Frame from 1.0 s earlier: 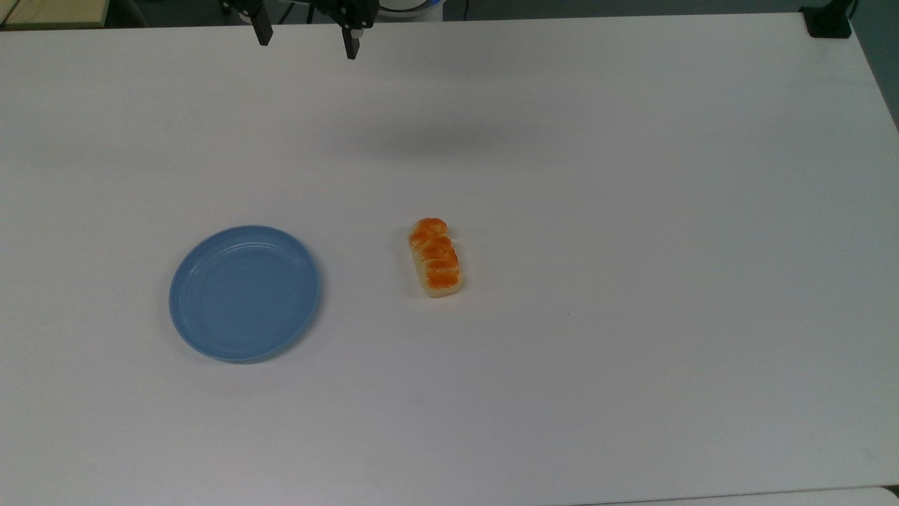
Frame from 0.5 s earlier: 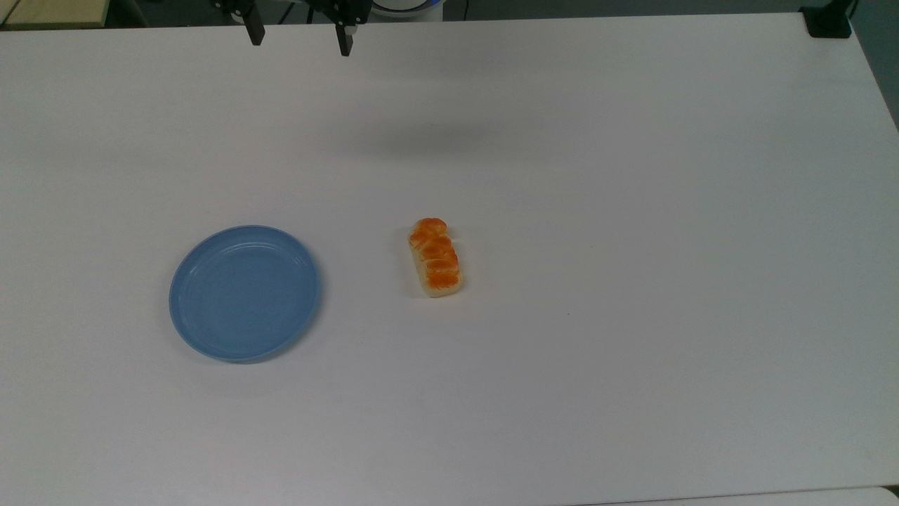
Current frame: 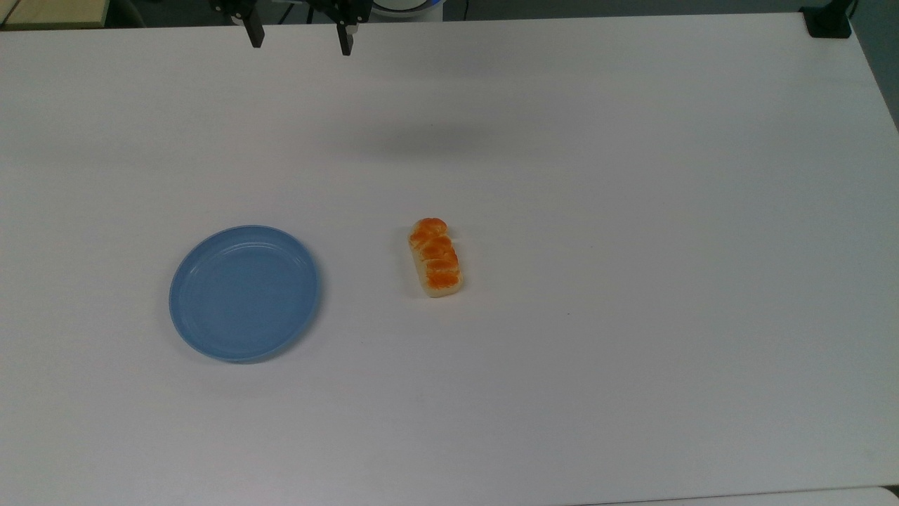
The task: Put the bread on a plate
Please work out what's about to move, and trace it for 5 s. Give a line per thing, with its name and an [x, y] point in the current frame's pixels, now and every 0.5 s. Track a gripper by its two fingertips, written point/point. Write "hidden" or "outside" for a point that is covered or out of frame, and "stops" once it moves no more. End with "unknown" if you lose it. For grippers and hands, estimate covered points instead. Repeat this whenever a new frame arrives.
orange-topped bread loaf: [435, 257] [435, 257] [435, 257] [435, 257] [435, 257] [435, 257] [435, 257] [435, 257] [435, 257] [434, 258] [415, 263]
black two-finger gripper: [257, 46]/[347, 55] [251, 51]/[341, 52] [246, 55]/[336, 50] [248, 58]/[337, 48] [255, 60]/[344, 50] [287, 104]/[371, 91] [343, 164]/[419, 149] [398, 214]/[467, 198] [403, 245]/[467, 231] [408, 254]/[453, 244] [400, 252]/[424, 249]

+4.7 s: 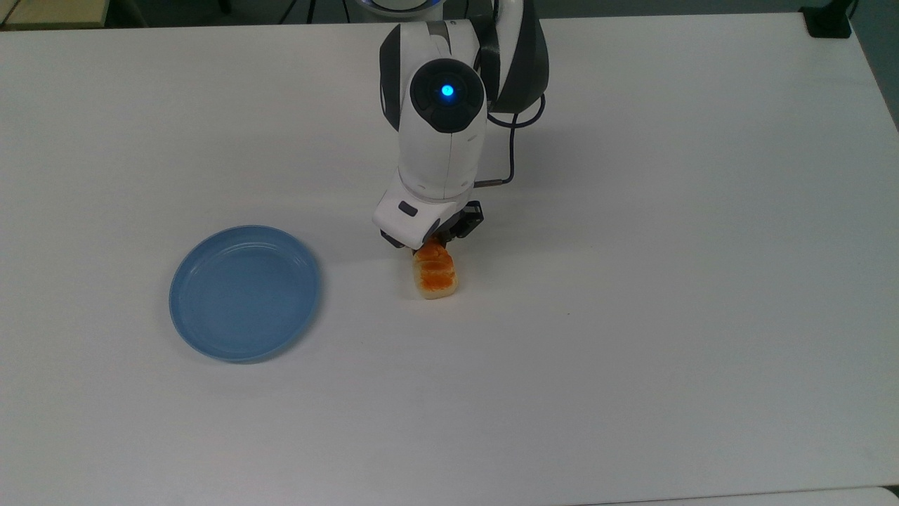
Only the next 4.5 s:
orange-topped bread loaf: [433, 260] [398, 266] [322, 271] [257, 277] stops
black two-finger gripper: [416, 253]/[444, 247] [385, 252]/[405, 251] [312, 254]/[331, 256] [245, 258]/[269, 263] [226, 265]/[273, 272] [194, 250]/[267, 263] [196, 133]/[276, 145] [219, 46]/[305, 56] [274, 41]/[360, 48] [260, 49]/[350, 56]

